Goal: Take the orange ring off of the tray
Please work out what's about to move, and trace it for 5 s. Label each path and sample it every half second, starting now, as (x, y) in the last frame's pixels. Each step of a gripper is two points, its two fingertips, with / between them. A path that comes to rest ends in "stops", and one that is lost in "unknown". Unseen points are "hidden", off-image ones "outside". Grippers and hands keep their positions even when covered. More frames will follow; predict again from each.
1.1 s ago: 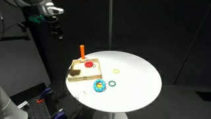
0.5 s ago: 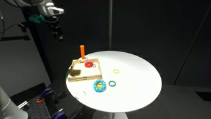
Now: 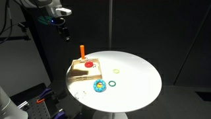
gripper: (68, 43)/(63, 40) (76, 46)/(72, 43) (80, 52)/(76, 48) (81, 52)/(76, 48) (82, 54)/(77, 50) (87, 58)/(82, 55) (90, 61)/(86, 59) (92, 64)/(88, 61) (93, 66)/(89, 64) (94, 66)/(90, 64) (93, 66)/(92, 65)

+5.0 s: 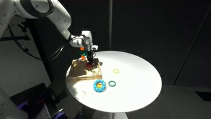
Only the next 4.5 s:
red-orange ring: (90, 65) (93, 60) (97, 59) (101, 65) (104, 72) (106, 75) stops
gripper: (93, 66)/(92, 65) (96, 59)/(95, 59) (102, 60)/(100, 59) (105, 69)/(104, 67) (105, 73)/(103, 71) (103, 72)/(100, 69) (97, 67)/(94, 63) (91, 58)/(87, 54) (86, 48)/(82, 45) (84, 38)/(80, 36)

